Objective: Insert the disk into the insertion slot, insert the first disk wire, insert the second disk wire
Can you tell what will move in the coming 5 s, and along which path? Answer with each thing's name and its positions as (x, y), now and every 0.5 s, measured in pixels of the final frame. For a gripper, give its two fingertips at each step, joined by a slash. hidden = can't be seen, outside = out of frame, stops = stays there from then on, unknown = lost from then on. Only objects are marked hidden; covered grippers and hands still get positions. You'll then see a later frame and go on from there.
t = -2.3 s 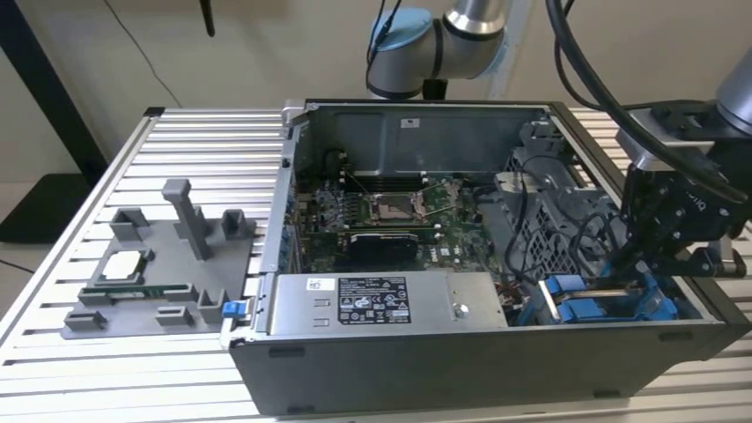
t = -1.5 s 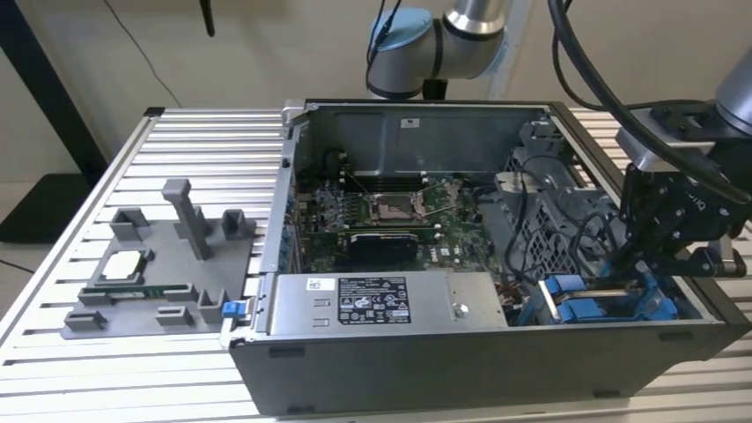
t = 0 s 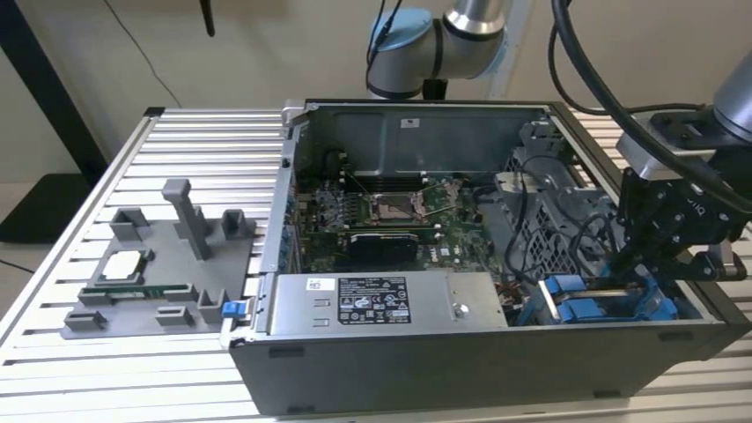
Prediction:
gripper: (624, 275)/(624, 275) (616, 262)/(634, 289) (609, 236)/(654, 307) (618, 222)/(667, 294) (626, 211)/(678, 283) (627, 209)/(680, 281) (625, 207)/(677, 278) (617, 197)/(667, 264) (616, 191)/(664, 257) (618, 189)/(666, 253) (619, 185)/(668, 249)

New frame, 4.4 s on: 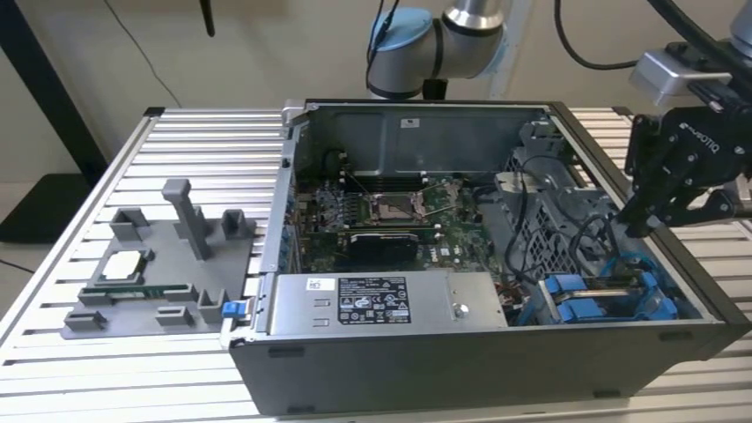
gripper: (617, 189)/(666, 254) (619, 186)/(667, 250) (625, 185)/(674, 247) (626, 186)/(675, 249) (626, 187)/(675, 250) (622, 189)/(671, 252) (620, 190)/(667, 252) (620, 189)/(668, 252) (624, 189)/(672, 251) (622, 190)/(670, 252) (636, 227)/(636, 227)

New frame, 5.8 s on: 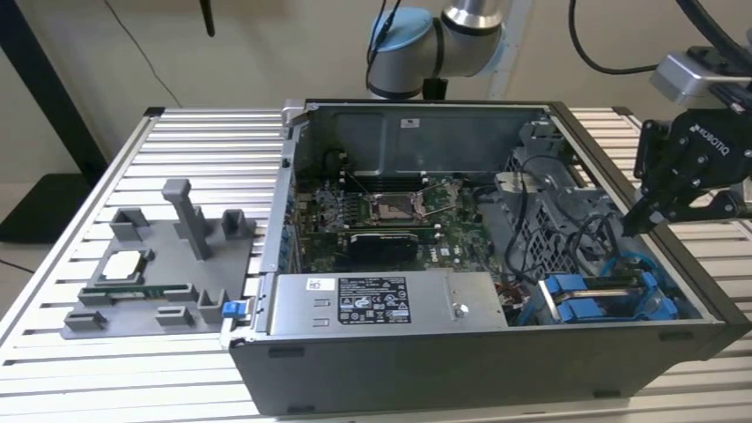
gripper: (637, 227)/(637, 227) (640, 222)/(640, 222) (644, 216)/(644, 216) (644, 212)/(644, 212) (643, 210)/(643, 210) (638, 211)/(638, 211) (632, 214)/(632, 214) (627, 218)/(627, 218) (618, 223)/(618, 223) (611, 228)/(611, 228) (608, 239)/(608, 239)

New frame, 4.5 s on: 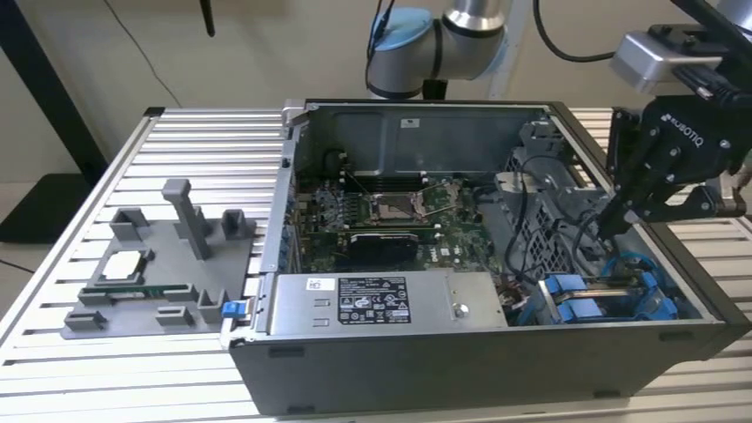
gripper: (611, 228)/(611, 228) (608, 239)/(608, 239) (608, 247)/(608, 247) (607, 249)/(607, 249) (605, 249)/(605, 249) (604, 248)/(604, 248) (606, 250)/(606, 250) (606, 258)/(606, 258) stops

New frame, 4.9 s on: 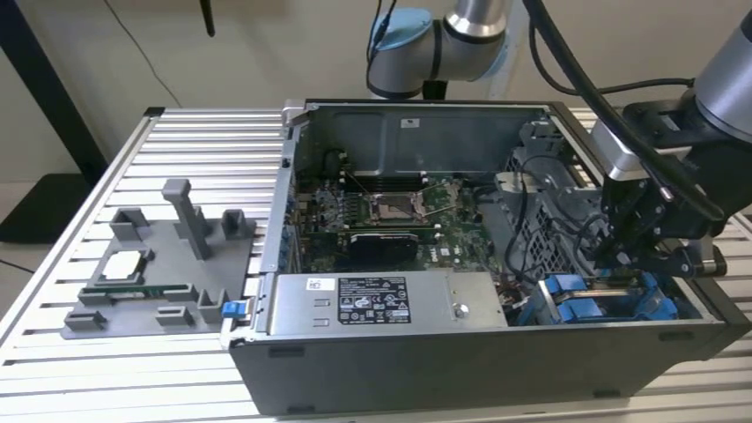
gripper: (608, 261)/(608, 261) (608, 263)/(608, 263) (611, 265)/(611, 265) (612, 267)/(612, 267) (613, 269)/(613, 269) (613, 271)/(613, 271) (613, 272)/(613, 272) (612, 273)/(612, 273) (610, 276)/(610, 276) (598, 234)/(636, 310) (606, 222)/(645, 299)

